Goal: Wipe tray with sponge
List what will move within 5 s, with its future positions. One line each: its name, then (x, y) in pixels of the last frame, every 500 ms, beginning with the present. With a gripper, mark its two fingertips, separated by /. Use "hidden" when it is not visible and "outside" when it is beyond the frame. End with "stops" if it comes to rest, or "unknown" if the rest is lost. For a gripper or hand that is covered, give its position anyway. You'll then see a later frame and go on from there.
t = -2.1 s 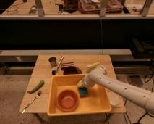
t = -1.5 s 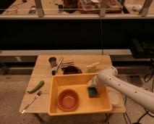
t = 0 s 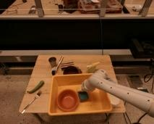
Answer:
green sponge: (83, 96) (87, 94) (91, 96) (90, 100) (85, 99) (84, 94) (90, 94) (91, 99) (90, 105) (89, 102) (87, 98)
robot's right gripper: (82, 91)/(81, 91) (85, 88)/(84, 88) (91, 92)/(91, 91) (89, 95)/(88, 95) (82, 95)/(82, 94) (81, 89)/(80, 89) (88, 89)/(87, 89) (92, 95)/(91, 95) (89, 100)/(88, 100) (84, 99)/(83, 99) (84, 93)/(83, 93)

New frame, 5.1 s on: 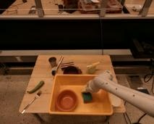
green sponge: (87, 97) (92, 97) (95, 101) (94, 106) (86, 107) (86, 104) (91, 102) (94, 104) (92, 107) (88, 106) (85, 103)
white paper bowl: (114, 100) (115, 100) (116, 101) (116, 102) (115, 102) (113, 102) stops
robot's right gripper: (86, 92)/(85, 92) (91, 92)/(90, 92) (96, 96)/(95, 96) (93, 101)/(92, 101) (84, 103)/(83, 103) (82, 98)/(81, 98) (91, 96)/(90, 96) (94, 98)/(93, 98) (90, 102)/(89, 102) (86, 102)/(85, 102) (84, 97)/(83, 97)

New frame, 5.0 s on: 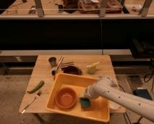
green sponge: (85, 103) (90, 101) (93, 104) (91, 107) (88, 107) (87, 104) (90, 102) (94, 105) (94, 109) (90, 110) (89, 107)
robot's right gripper: (84, 97)/(83, 97) (89, 96)/(88, 95) (92, 98)/(91, 98) (90, 102)/(89, 102) (87, 102)/(86, 102) (84, 99)/(83, 99) (88, 97)/(87, 96) (94, 99)/(93, 99) (94, 105)/(93, 105) (89, 105)/(88, 105) (87, 100)/(86, 100)

